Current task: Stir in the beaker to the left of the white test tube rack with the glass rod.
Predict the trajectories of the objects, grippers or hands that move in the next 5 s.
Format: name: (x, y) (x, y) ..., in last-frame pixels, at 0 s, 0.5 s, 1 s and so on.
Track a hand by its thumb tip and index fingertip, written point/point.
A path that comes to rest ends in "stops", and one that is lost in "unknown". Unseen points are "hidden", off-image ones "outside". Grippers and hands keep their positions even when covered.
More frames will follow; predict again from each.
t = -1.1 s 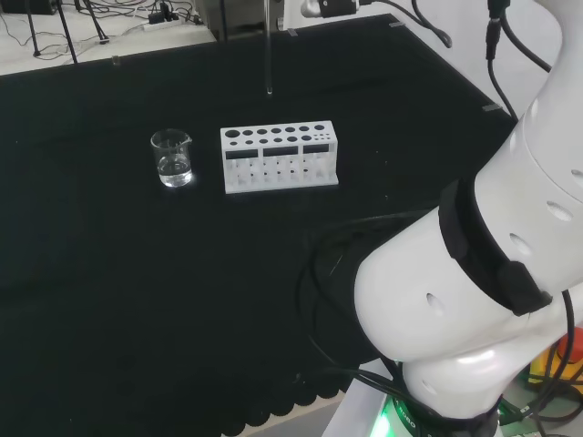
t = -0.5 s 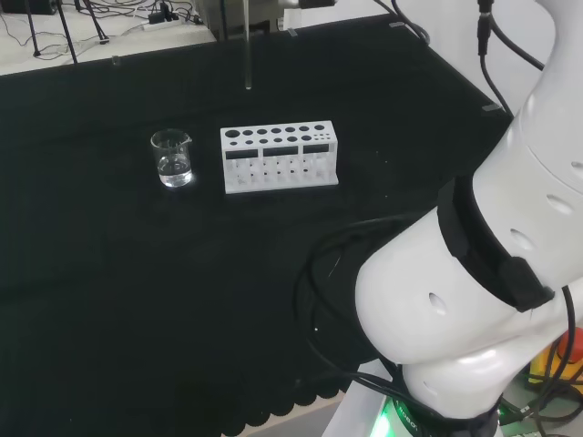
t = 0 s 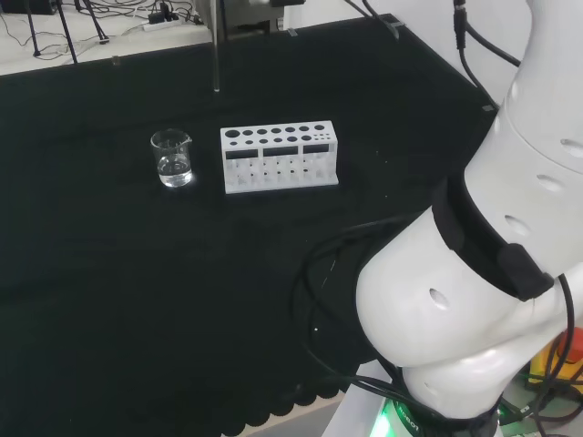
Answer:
glass rod: (214, 31) (196, 38) (168, 47) (146, 56) (164, 68) (166, 75) (166, 94) (166, 113) stops
white five-fingered robot hand: outside outside outside (143, 8)/(134, 10) (160, 21)/(151, 24) (163, 28)/(154, 31) (164, 47)/(154, 51) (165, 67)/(155, 72) stops

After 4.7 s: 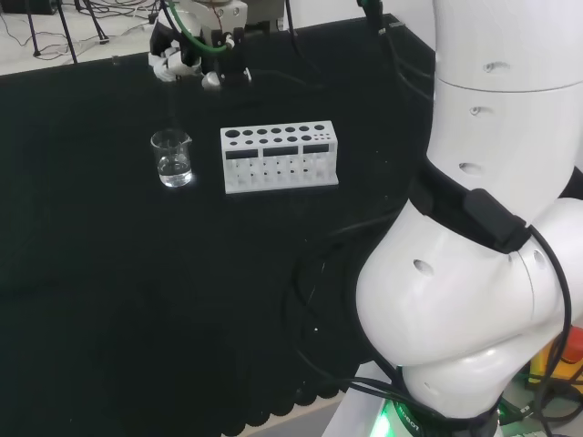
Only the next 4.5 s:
glass rod: (173, 112) (166, 118) (159, 124) (170, 121) (172, 124) (164, 123) (170, 118) (174, 125) (160, 121) (177, 113)
white five-fingered robot hand: (171, 66)/(162, 71) (164, 73)/(154, 78) (156, 80)/(146, 84) (169, 75)/(159, 80) (174, 79)/(164, 83) (165, 78)/(154, 82) (171, 73)/(161, 77) (176, 80)/(166, 85) (160, 76)/(149, 80) (178, 66)/(168, 71)

